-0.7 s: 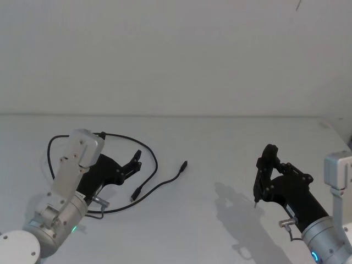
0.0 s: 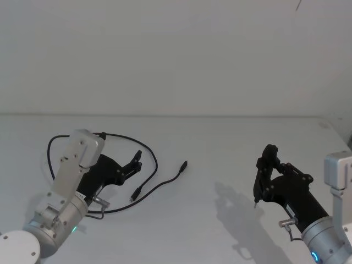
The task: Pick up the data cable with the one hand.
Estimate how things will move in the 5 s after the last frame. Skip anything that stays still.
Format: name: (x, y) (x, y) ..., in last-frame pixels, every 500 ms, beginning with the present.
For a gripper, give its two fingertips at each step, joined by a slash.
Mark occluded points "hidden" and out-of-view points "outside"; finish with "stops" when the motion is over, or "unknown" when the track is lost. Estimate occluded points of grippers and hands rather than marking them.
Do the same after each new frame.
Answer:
black data cable: (111, 172) (111, 173) (111, 174) (111, 174) (111, 174) (111, 174) (112, 174) (116, 173) (120, 172) (123, 171) (125, 172)
black test pen: (262, 176) (262, 177) (262, 178) (262, 178) (262, 178) (262, 178) (262, 178) (262, 178) (262, 178) (259, 173) (252, 160)
left gripper: (103, 133)/(140, 151) (115, 149)/(147, 168) (126, 165)/(154, 185) (134, 174)/(160, 194) (142, 177)/(165, 197) (152, 181)/(171, 198) (158, 184)/(170, 195) (160, 182)/(168, 190) (163, 180)/(167, 186) (164, 180)/(165, 185) (163, 184)/(164, 188)
right gripper: (261, 160)/(272, 155) (261, 161)/(272, 156) (261, 162)/(272, 157) (261, 162)/(272, 157) (261, 162)/(272, 157) (261, 162)/(272, 157) (261, 162)/(272, 157) (261, 162)/(272, 157) (261, 162)/(272, 157) (258, 157)/(269, 152) (251, 144)/(263, 140)

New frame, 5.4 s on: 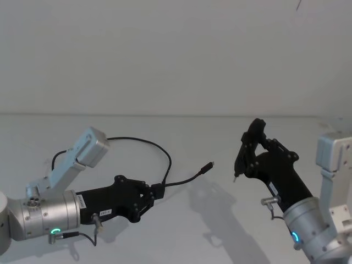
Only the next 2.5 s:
black test pen: (246, 150) (240, 142) (235, 137) (232, 136) (230, 136) (228, 136)
right gripper: (246, 134)/(258, 130) (241, 125)/(253, 121) (236, 119)/(249, 115) (233, 118)/(246, 114) (231, 117)/(243, 113) (229, 117)/(241, 114)

